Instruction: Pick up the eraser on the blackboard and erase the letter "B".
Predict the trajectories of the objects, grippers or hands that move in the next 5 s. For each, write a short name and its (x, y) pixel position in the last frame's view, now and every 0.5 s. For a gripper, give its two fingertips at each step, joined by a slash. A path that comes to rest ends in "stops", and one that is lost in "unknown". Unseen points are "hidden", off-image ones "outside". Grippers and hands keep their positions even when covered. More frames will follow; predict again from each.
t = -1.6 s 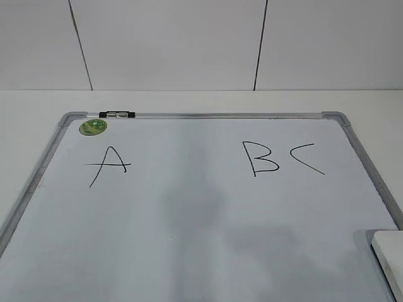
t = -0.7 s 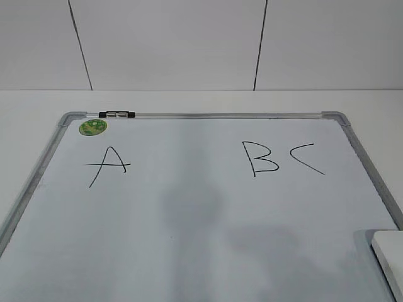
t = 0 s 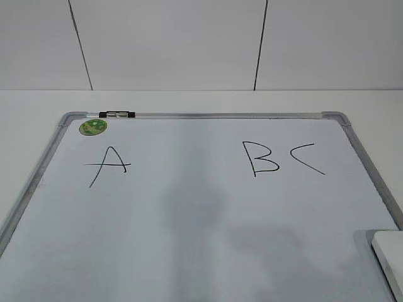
robot's left gripper: outside outside outside (0, 132)/(17, 132) (34, 160)/(48, 160) (42, 163)/(56, 164) (53, 158)/(66, 160) (53, 171)/(66, 172) (54, 171)/(66, 173) (60, 172)/(63, 172) (60, 172)/(63, 172)

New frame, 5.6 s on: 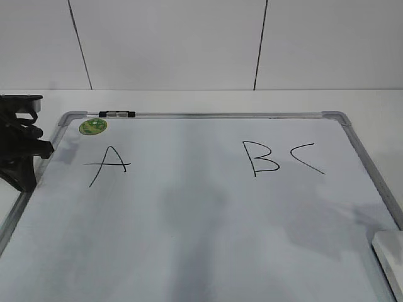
white eraser: (402, 271) (402, 271) (402, 271) (402, 271) (402, 271) (402, 270) (402, 264) (402, 226) (372, 185) (312, 157) (271, 152)
robot's right gripper: outside (400, 269)/outside (394, 274)/outside (390, 278)/outside (385, 281)/outside (390, 282)/outside (391, 276)/outside (397, 252)/outside (374, 179)/outside (278, 152)/(309, 149) (252, 151)/(278, 148)

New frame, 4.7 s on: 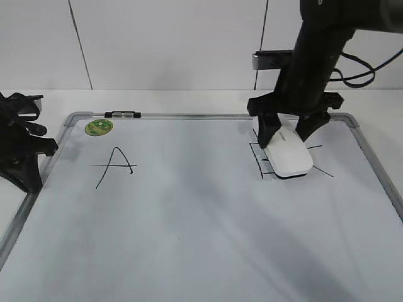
white eraser: (283, 148) (262, 155) (241, 163) (259, 154) (269, 150) (219, 169) (254, 154) (280, 146) (283, 145) (247, 158) (233, 163)
robot's right gripper: (261, 144)/(290, 141) (251, 153)/(278, 149) (213, 167)/(239, 160) (239, 154)/(265, 152) (256, 147)/(282, 147) (192, 171)/(219, 168) (235, 153)/(261, 153) (266, 144)/(293, 146) (265, 143)/(292, 146) (221, 161)/(248, 156) (212, 161)/(238, 157)

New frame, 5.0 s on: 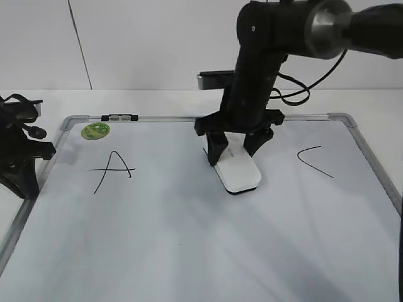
white eraser: (232, 163) (304, 112) (378, 150) (374, 183) (373, 189) stops
robot's left gripper: (64, 180)/(66, 180) (64, 180)/(66, 180) (64, 180)/(66, 180) (65, 180)/(67, 180) (65, 180)/(68, 180) (66, 180)/(68, 179) (66, 179)/(68, 179) (66, 179)/(68, 179) (66, 179)/(68, 179) (62, 179)/(73, 179) (57, 134)/(76, 134)
robot's right gripper: (211, 160)/(238, 155) (275, 104)/(305, 105) (354, 142)/(388, 145) (352, 175)/(384, 177) (353, 184)/(385, 184) (357, 184)/(389, 183) (357, 185)/(388, 184) (354, 188)/(391, 189) (356, 146)/(393, 147) (365, 109)/outside (376, 83)/outside

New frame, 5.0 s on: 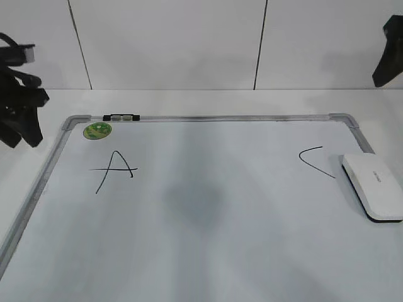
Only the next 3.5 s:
robot's left gripper: (57, 134)/(76, 134) (7, 51)/(26, 52) outside outside stops
robot's right gripper: (376, 83)/outside outside outside outside stops

